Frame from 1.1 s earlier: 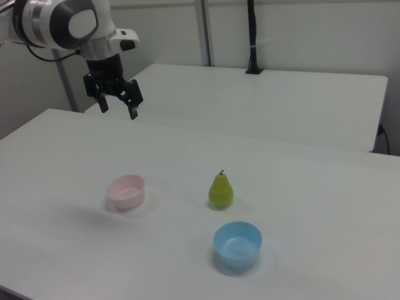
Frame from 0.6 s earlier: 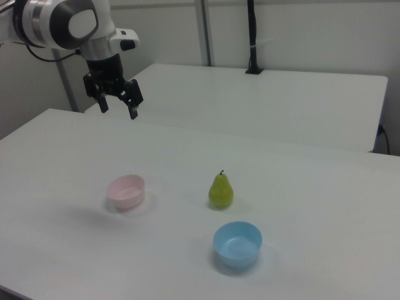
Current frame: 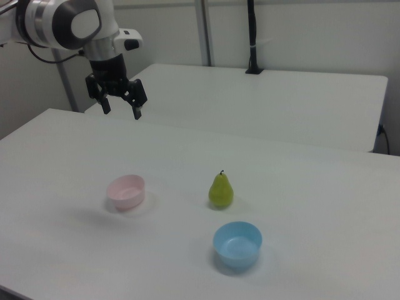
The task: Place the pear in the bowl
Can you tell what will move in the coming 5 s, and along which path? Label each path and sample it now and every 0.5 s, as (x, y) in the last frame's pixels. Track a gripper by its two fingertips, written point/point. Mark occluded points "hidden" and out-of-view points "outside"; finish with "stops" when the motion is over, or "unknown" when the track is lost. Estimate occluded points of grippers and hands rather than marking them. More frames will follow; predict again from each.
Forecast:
green pear: (221, 191) (221, 191) (221, 191) (221, 191) (221, 189) (222, 185) (210, 165) (182, 133) (148, 126) (123, 130) (116, 159)
gripper: (138, 118)/(110, 113) (165, 122)/(132, 124) (208, 147)/(176, 150) (227, 169)/(198, 171) (237, 191)/(209, 192) (236, 198)/(214, 199) (232, 182)/(210, 182) (195, 138)/(173, 137) (162, 124)/(140, 122) (133, 143)/(111, 141) (128, 170)/(107, 169)

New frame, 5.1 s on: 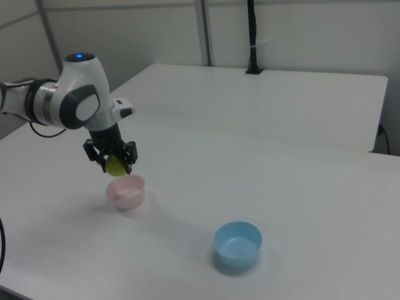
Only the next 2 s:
green pear: (116, 162) (120, 173) (125, 183) (127, 188) (127, 188)
gripper: (129, 172)/(108, 171) (136, 190)/(116, 189) (143, 188)/(116, 186) (137, 159)/(109, 157) (138, 127)/(111, 122)

